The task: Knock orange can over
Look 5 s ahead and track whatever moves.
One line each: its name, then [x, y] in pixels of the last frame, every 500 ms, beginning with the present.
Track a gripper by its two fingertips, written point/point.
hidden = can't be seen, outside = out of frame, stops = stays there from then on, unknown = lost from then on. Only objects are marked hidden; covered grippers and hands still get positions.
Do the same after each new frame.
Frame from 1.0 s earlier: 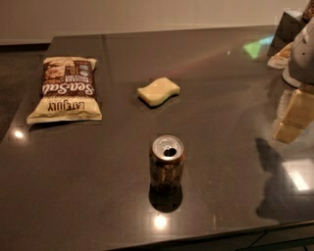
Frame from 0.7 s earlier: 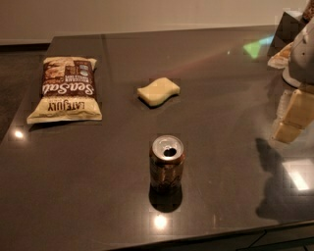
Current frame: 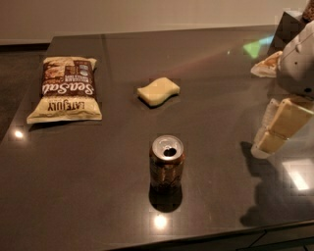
orange soda can: [167, 164] [167, 164] [167, 164] [167, 164] [167, 164] [167, 164] [166, 163] [173, 153] [191, 133] [202, 126] [211, 126]
robot gripper: [257, 154]/[252, 72] [225, 169]/[219, 82] [201, 176]/[194, 88] [183, 185]/[176, 97] [170, 196]/[163, 109] [166, 196]/[160, 115] [155, 177]/[154, 132] [160, 163]/[159, 128] [176, 139]/[177, 108] [187, 134]/[187, 103] [197, 137]/[194, 106]

